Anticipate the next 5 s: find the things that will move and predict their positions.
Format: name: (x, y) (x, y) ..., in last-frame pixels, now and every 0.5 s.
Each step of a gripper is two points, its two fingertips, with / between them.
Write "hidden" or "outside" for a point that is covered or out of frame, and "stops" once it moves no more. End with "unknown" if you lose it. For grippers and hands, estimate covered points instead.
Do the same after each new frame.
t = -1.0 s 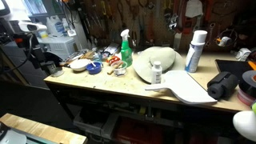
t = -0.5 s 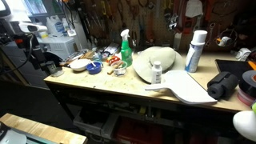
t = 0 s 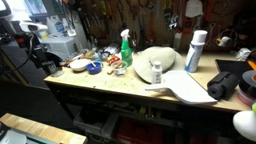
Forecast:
small clear bottle of blue liquid: (97, 58) (97, 58) (97, 58) (97, 58) (97, 58) (97, 58) (97, 58) (97, 58) (97, 58) (97, 57) (96, 48)
gripper: (47, 69)/(41, 68) (66, 62)/(59, 61) (78, 58)/(71, 58) (80, 57)/(75, 54) (89, 56)/(85, 53) (91, 55)/(89, 51) (99, 58)/(98, 55) (102, 59)/(101, 57) (100, 62)/(99, 60) (99, 61)/(99, 61) (99, 55)/(98, 54)

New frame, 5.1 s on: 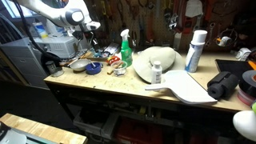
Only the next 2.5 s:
small clear bottle of blue liquid: (95, 46) (91, 41) (92, 55) (98, 64) (108, 65) (117, 66)
gripper: (98, 53)/(98, 53) (94, 48)/(93, 48) (93, 58)/(93, 57) (97, 60)/(97, 60) (114, 58)/(114, 57) (117, 64)/(118, 63)

